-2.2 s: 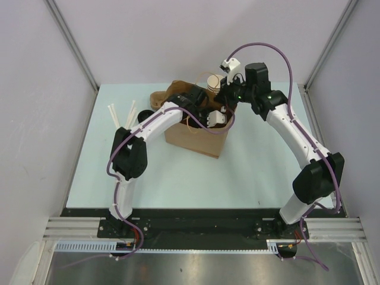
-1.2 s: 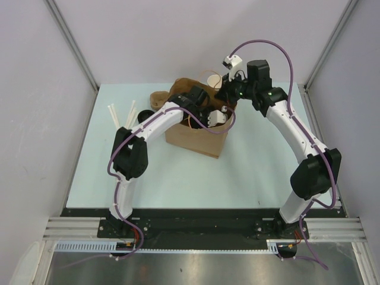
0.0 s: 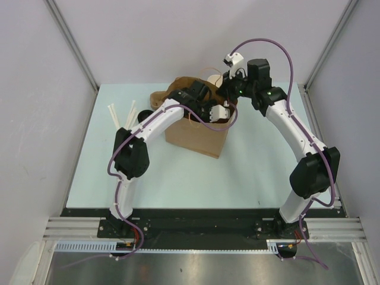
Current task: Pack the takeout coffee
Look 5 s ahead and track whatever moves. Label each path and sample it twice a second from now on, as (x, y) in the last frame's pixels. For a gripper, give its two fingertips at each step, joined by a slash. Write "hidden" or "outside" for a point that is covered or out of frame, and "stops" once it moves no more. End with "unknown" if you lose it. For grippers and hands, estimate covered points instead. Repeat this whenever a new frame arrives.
robot's left gripper: (205, 118)/(206, 137) (205, 116)/(205, 135) (205, 107)/(206, 127) (205, 99)/(207, 120) (195, 74)/(202, 97) (141, 57)/(158, 66) (106, 105)/(118, 103) (109, 113)/(115, 112) (110, 113)/(114, 112) (111, 116)/(113, 115) (117, 116)/(117, 116)
robot's right gripper: (217, 92)/(217, 92) (217, 90)/(217, 90) (217, 91)/(217, 91) (216, 92)/(216, 92) (215, 92)/(215, 92) (214, 93)/(214, 93) (211, 95)/(216, 91) (210, 90)/(219, 83) (214, 87)/(224, 79) (217, 87)/(227, 80) (218, 87)/(228, 80)

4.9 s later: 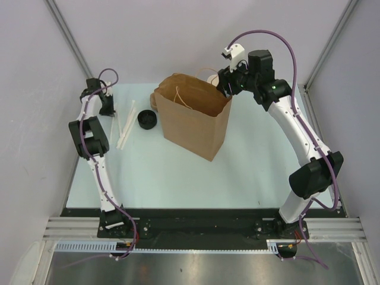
white wrapped straw: (112, 125) (117, 122) (118, 106) (121, 69) (154, 52) (185, 52) (187, 54) (197, 61) (199, 85) (199, 101) (197, 107)
white wrapped straw: (119, 121) (125, 123) (128, 124) stops
robot's left gripper: (114, 116)/(114, 116) (127, 116)/(127, 116) (118, 98)/(118, 98) (124, 55)/(124, 55) (169, 33)/(169, 33) (188, 42)/(188, 42) (186, 38)/(193, 51) (143, 37)/(161, 55) (141, 57)/(160, 74) (138, 65)/(157, 80) (135, 69)/(155, 84)
robot's right gripper: (218, 87)/(228, 80) (218, 87)/(229, 79) (216, 81)/(234, 69) (216, 63)/(236, 49) (189, 44)/(204, 27) (181, 38)/(192, 25) (188, 26)/(188, 26) (192, 34)/(192, 34) (193, 67)/(193, 67) (190, 86)/(190, 86) (189, 100)/(189, 99)

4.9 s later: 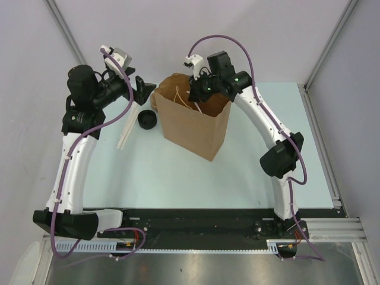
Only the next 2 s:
robot's left gripper: (135, 69)/(155, 84) (135, 78)/(155, 90) (127, 72)/(147, 79) (127, 100)/(147, 105) (126, 147)/(145, 153)
robot's right gripper: (189, 100)/(189, 99) (185, 102)/(192, 95) (212, 67)/(229, 56) (246, 104)/(266, 98) (254, 145)/(273, 141)

